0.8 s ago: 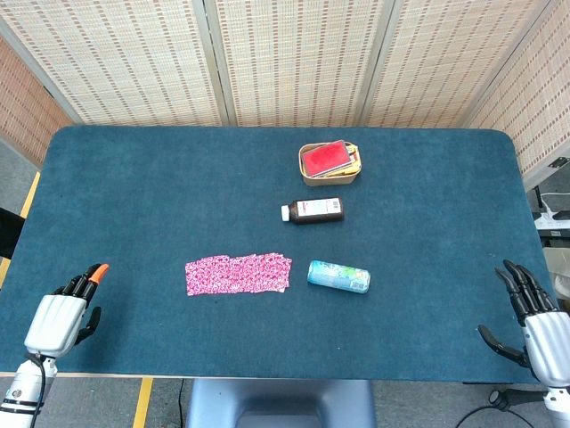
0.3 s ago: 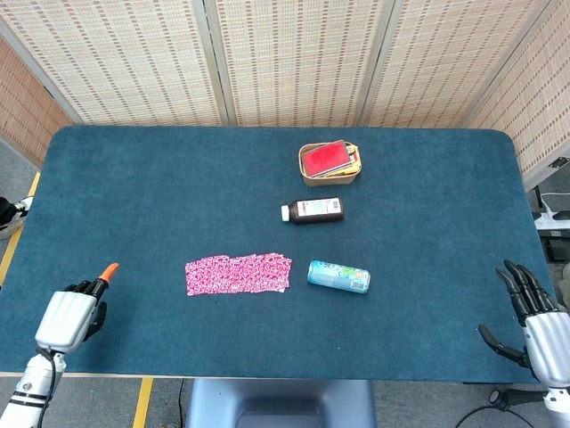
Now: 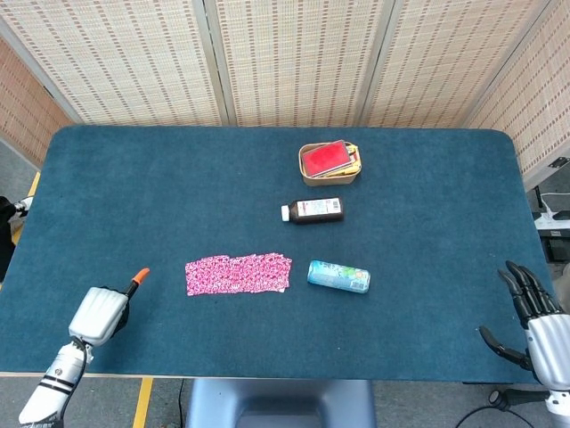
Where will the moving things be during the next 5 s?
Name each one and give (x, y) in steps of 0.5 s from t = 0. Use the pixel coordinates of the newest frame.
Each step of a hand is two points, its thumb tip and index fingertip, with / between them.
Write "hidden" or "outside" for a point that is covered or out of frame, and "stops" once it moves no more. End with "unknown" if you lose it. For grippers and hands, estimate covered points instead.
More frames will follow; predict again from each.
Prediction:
pink patterned playing card: (197, 278) (197, 278) (197, 278) (197, 278) (180, 272) (156, 267) (142, 266) stops
pink patterned playing card: (203, 277) (203, 277) (203, 277) (203, 277) (203, 277) (203, 277) (203, 277) (203, 277) (203, 277) (200, 272) (197, 260)
left robot hand: (126, 306)/(147, 269) (169, 302)/(191, 270) (171, 300)/(191, 271) (173, 301)/(192, 273) (158, 298)/(175, 270) (140, 294)/(153, 265) (147, 299)/(162, 269) (176, 310)/(198, 282) (185, 309)/(206, 284) (183, 303)/(204, 276) (182, 292)/(200, 264)

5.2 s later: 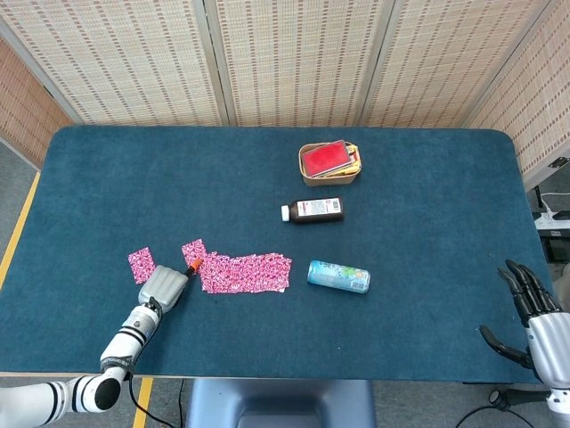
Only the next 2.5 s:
pink patterned playing card: (196, 256) (186, 246) (185, 245) (182, 241) (175, 236) (170, 235)
left robot hand: (182, 288)/(199, 259) (171, 270)/(182, 243) (174, 271)/(186, 245) (172, 268)/(184, 242) (165, 262)/(175, 235) (164, 263)/(177, 230)

